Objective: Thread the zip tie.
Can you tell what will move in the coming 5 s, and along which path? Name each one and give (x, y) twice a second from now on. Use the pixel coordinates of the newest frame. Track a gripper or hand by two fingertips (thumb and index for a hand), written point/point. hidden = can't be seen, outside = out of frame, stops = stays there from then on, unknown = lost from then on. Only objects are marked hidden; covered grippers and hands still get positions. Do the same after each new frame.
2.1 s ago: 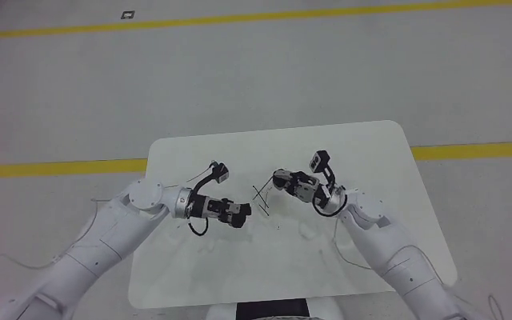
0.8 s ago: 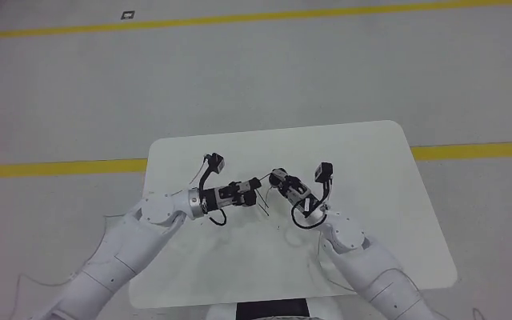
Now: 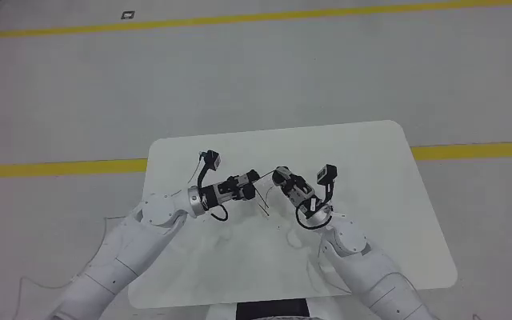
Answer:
black zip tie: (265, 175) (261, 175) (264, 173) (263, 174) (259, 176) (257, 178) (257, 179) (260, 177) (257, 178) (254, 179) (254, 181)
hand on the right: (277, 168)/(274, 172) (273, 168)/(271, 172) (276, 167)/(273, 171) (275, 168)/(273, 172) (273, 170)/(270, 174) (270, 172)/(268, 176) (270, 174)/(268, 178) (274, 171)/(271, 175) (270, 173)/(268, 177) (269, 174)/(266, 178) (267, 177)/(265, 181)
robot's left gripper: (253, 188)/(256, 174) (253, 185)/(256, 170) (252, 184)/(255, 170) (254, 185)/(256, 170) (254, 185)/(255, 169) (258, 185)/(260, 174) (259, 183)/(261, 176) (260, 183)/(261, 175) (261, 179)/(261, 174) stops
robot's right gripper: (277, 167)/(277, 168) (273, 167)/(273, 167) (279, 164)/(278, 164) (271, 169)/(271, 169) (270, 170)/(270, 171) (270, 172)/(270, 172) (269, 174)/(269, 175) (276, 170)/(275, 170) (271, 172)/(270, 172) (269, 174)/(268, 174) (267, 176)/(266, 177)

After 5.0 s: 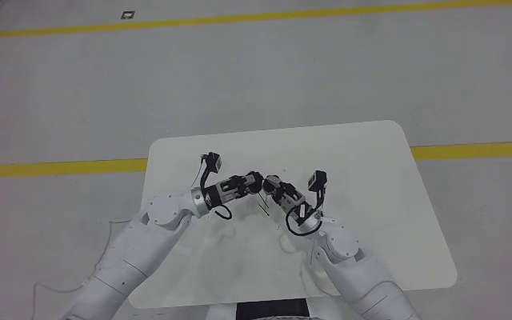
black zip tie: (254, 181) (253, 181) (253, 181) (250, 181) (246, 185) (243, 187) (233, 194) (232, 209) (231, 212) (233, 210) (234, 207)
hand on the left: (259, 177)/(261, 180) (259, 177)/(261, 180) (257, 178)/(260, 179) (254, 178)/(258, 179) (249, 181)/(253, 182) (246, 183)/(250, 185) (234, 192)/(240, 194) (234, 207)/(239, 210) (234, 210)/(239, 213) (235, 208)/(240, 210) (237, 205)/(242, 207)
hand on the right: (267, 177)/(265, 181) (267, 177)/(265, 181) (266, 178)/(265, 182) (274, 170)/(269, 185) (280, 174)/(266, 198) (277, 175)/(265, 200) stops
robot's left gripper: (261, 179)/(261, 176) (261, 178)/(261, 176) (261, 178)/(261, 178) (259, 177)/(259, 177) (253, 181)/(253, 181) (252, 181)/(252, 181) (240, 194)/(240, 193) (240, 212)/(240, 212) (240, 212)/(240, 212) (241, 212)/(241, 212) (243, 206)/(243, 206)
robot's right gripper: (267, 176)/(266, 177) (266, 176)/(266, 177) (266, 177)/(266, 177) (275, 170)/(269, 182) (268, 183)/(268, 183) (280, 174)/(264, 200) (276, 177)/(260, 207) stops

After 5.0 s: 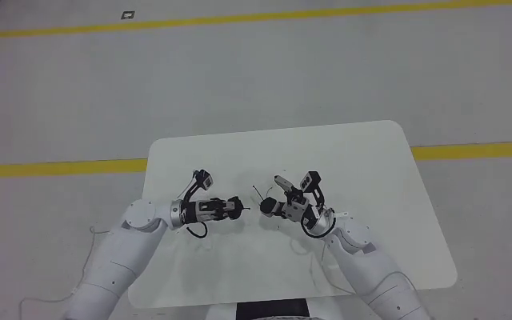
black zip tie: (234, 207) (233, 206) (227, 202) (226, 203) (223, 201) (220, 202) (220, 202) (217, 202) (205, 200) stops
hand on the left: (237, 205)/(242, 207) (234, 203)/(240, 206) (229, 200)/(234, 202) (227, 200)/(233, 202) (224, 198)/(230, 200) (221, 199)/(227, 201) (221, 199)/(227, 201) (218, 199)/(224, 200) (205, 197)/(211, 198) stops
hand on the right: (276, 177)/(262, 203) (276, 177)/(262, 203) (272, 179)/(261, 204) (270, 180)/(265, 202) (261, 188)/(276, 200) (254, 197)/(271, 201) (251, 201)/(268, 200) (248, 200)/(267, 199) (245, 199)/(264, 197) (240, 203)/(261, 198) (241, 203)/(261, 198)
robot's left gripper: (243, 206)/(243, 206) (241, 203)/(241, 203) (235, 200)/(235, 200) (234, 201)/(234, 201) (229, 197)/(229, 197) (228, 199)/(228, 199) (228, 199)/(228, 199) (228, 198)/(227, 197) (212, 196)/(212, 196) stops
robot's right gripper: (278, 176)/(261, 205) (278, 176)/(261, 205) (274, 178)/(259, 206) (274, 177)/(261, 204) (258, 190)/(281, 197) (252, 199)/(282, 196) (250, 202)/(287, 190) (246, 201)/(282, 186) (244, 201)/(281, 185) (239, 205)/(273, 186) (240, 206)/(274, 185)

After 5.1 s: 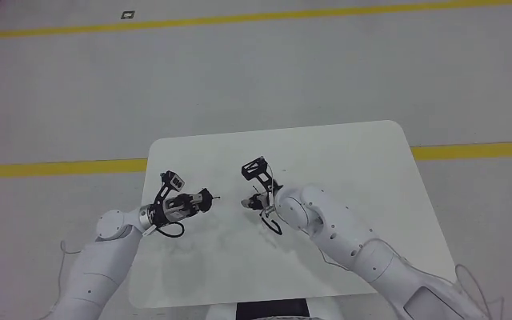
black zip tie: (261, 197) (261, 197) (261, 196) (262, 195) (262, 195) (262, 195) (262, 195) (261, 191) (260, 183) (252, 184) (234, 181)
hand on the right: (242, 202)/(261, 198) (253, 198)/(261, 197) (255, 196)/(261, 196) (257, 195)/(262, 195) (260, 195)/(263, 194) (260, 196)/(263, 194) (260, 195)/(262, 193) (260, 192)/(262, 188) (260, 185)/(262, 179) (251, 184)/(254, 179) (234, 182)/(237, 176)
robot's right gripper: (241, 205)/(274, 185) (250, 199)/(266, 190) (254, 199)/(266, 192) (252, 195)/(265, 189) (259, 195)/(268, 191) (259, 196)/(266, 193) (261, 194)/(261, 194) (261, 192)/(261, 192) (259, 184)/(259, 184) (252, 185)/(253, 184) (233, 181)/(233, 181)

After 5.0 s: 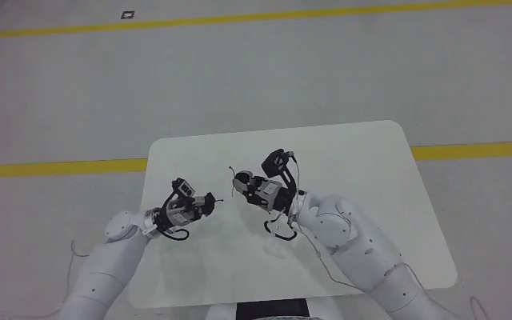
black zip tie: (234, 181) (228, 181) (221, 178) (222, 178) (224, 180) (222, 182) (222, 182) (223, 183) (222, 185) stops
hand on the right: (234, 182)/(237, 176) (227, 181)/(230, 176) (220, 180)/(224, 175) (222, 180)/(225, 175) (224, 181)/(227, 176) (222, 183)/(226, 178) (222, 183)/(226, 178) (223, 184)/(226, 179) (221, 186)/(225, 181) stops
robot's right gripper: (233, 181)/(233, 181) (227, 181)/(227, 181) (217, 181)/(217, 180) (222, 179)/(222, 179) (221, 183)/(221, 182) (221, 183)/(221, 182) (221, 183)/(221, 182) (221, 183)/(222, 182) (221, 186)/(221, 186) stops

